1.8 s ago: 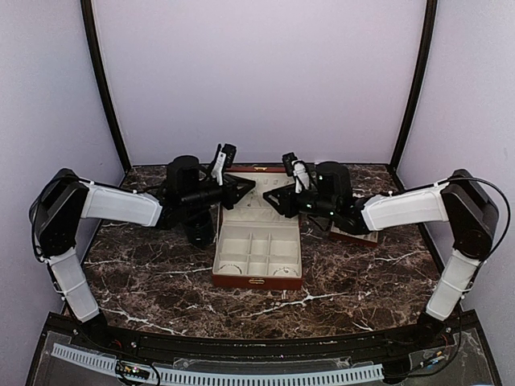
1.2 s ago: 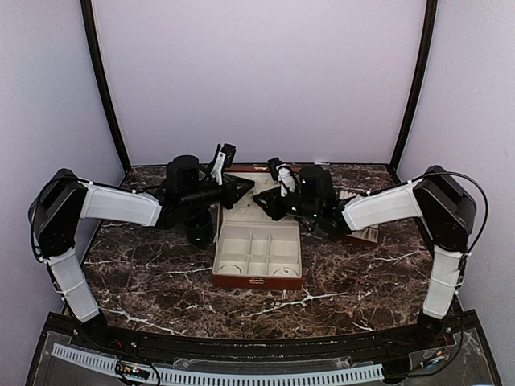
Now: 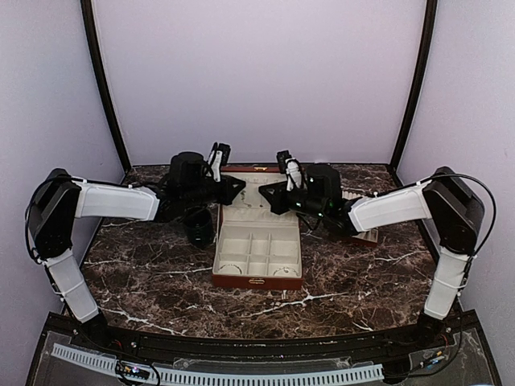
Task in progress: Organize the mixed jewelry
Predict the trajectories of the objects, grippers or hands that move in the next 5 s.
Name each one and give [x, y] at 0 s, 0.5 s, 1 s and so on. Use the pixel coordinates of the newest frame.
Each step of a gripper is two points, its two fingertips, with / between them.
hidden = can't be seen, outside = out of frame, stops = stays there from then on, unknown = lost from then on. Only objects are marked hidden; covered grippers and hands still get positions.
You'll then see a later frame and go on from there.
robot's left gripper: [243, 184]/[244, 184] [247, 181]/[247, 181] [248, 180]/[249, 180] [251, 179]/[252, 179] [252, 184]/[253, 184] [251, 180]/[251, 180] [249, 176]/[250, 176] [249, 175]/[249, 175] [249, 175]/[250, 175] [250, 180]/[250, 180] [250, 189]/[250, 189]

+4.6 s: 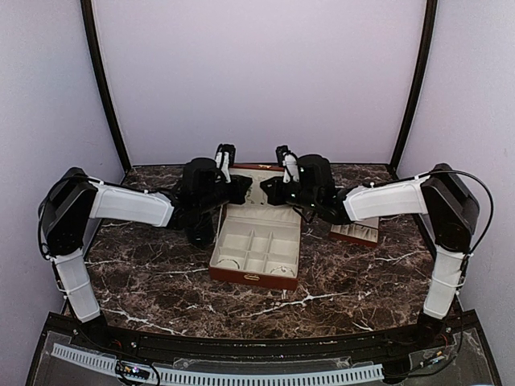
ring and earring tray: [356, 218] [356, 218] [356, 218] [356, 218] [356, 218] [356, 218] [357, 218] [361, 216] [351, 232] [345, 240] [339, 257]
robot's left gripper: [250, 181]/[250, 181] [249, 189]/[251, 189] [239, 192]/[250, 193] [208, 186]/[222, 186] [199, 195]/[213, 196] [199, 196]/[212, 197] [198, 199]/[212, 200] [199, 197]/[213, 199] [198, 198]/[210, 201] stops
robot's right gripper: [263, 184]/[263, 184] [263, 187]/[264, 187] [262, 194]/[275, 193] [325, 202]/[340, 204] [377, 228]/[388, 232] [377, 235]/[384, 237] [378, 236]/[379, 237] [385, 235]/[386, 236] [377, 253]/[378, 254] [373, 261]/[374, 261] [374, 275]/[376, 275]

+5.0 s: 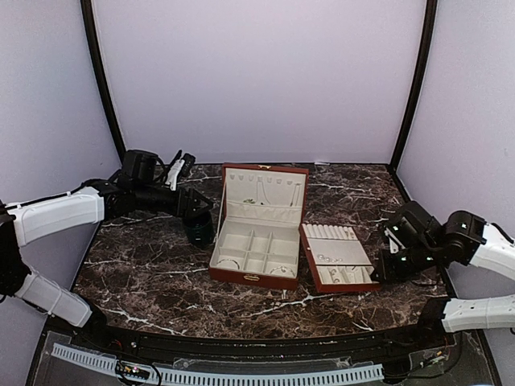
red-brown jewelry box: [258, 228] [258, 228] [258, 228] [256, 232] [252, 239] stops
ring and earring tray: [338, 258] [315, 262] [286, 254] [267, 252] [260, 250] [255, 249] [247, 249] [244, 250] [241, 253] stops
thin necklace with green beads: [253, 201] [253, 201] [253, 201] [253, 205] [252, 211] stops
robot's left gripper: [200, 202]/[212, 205] [212, 204]/[225, 207] [218, 193]/[230, 195] [224, 194]/[227, 194] [229, 195]/[230, 196] [229, 195]/[231, 195] [228, 193]/[229, 194] [228, 194]/[230, 194] [229, 194]/[230, 194] [229, 194]/[235, 196] [223, 192]/[237, 197]
robot's right gripper: [374, 276]/[375, 275] [358, 271]/[359, 270] [326, 256]/[327, 255] [307, 244]/[307, 243] [301, 239]/[302, 238] [295, 242]/[296, 241] [283, 240]/[283, 239] [279, 240]/[280, 239] [278, 240]/[279, 239] [274, 241]/[280, 232] [266, 239]/[281, 221]

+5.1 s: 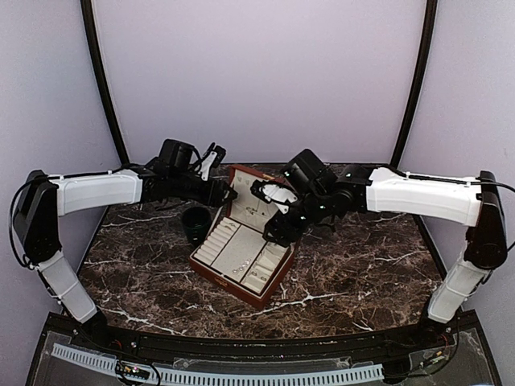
red-brown jewelry box: [253, 237] [253, 237] [253, 237] [253, 238] [253, 238] [253, 238] [252, 239] [245, 249] [239, 261] stops
robot's left gripper: [222, 191]/[236, 196] [217, 190]/[232, 196] [218, 191]/[232, 196] [218, 191]/[232, 196] [215, 190]/[229, 195] [193, 171]/[209, 174] [158, 166]/[176, 168] [157, 169]/[175, 171] [169, 191]/[185, 192] [182, 238]/[200, 240] [180, 251]/[199, 251]
robot's right gripper: [264, 238]/[280, 219] [268, 240]/[284, 226] [266, 249]/[283, 237] [261, 255]/[277, 244] [253, 254]/[268, 239] [268, 158]/[296, 149] [314, 166]/[341, 170] [268, 221]/[290, 209] [263, 239]/[288, 224] [260, 266]/[293, 251] [253, 276]/[288, 265]

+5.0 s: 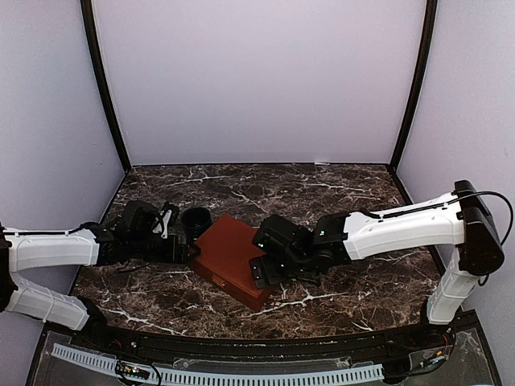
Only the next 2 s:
robot's left gripper: [180, 251]/[199, 251] [174, 226]/[195, 227] [162, 189]/[185, 187] [108, 211]/[132, 204] [110, 211]/[135, 208]
robot's right gripper: [253, 276]/[288, 265] [252, 262]/[286, 248] [281, 189]/[311, 187] [375, 192]/[401, 198] [389, 202]/[417, 207]

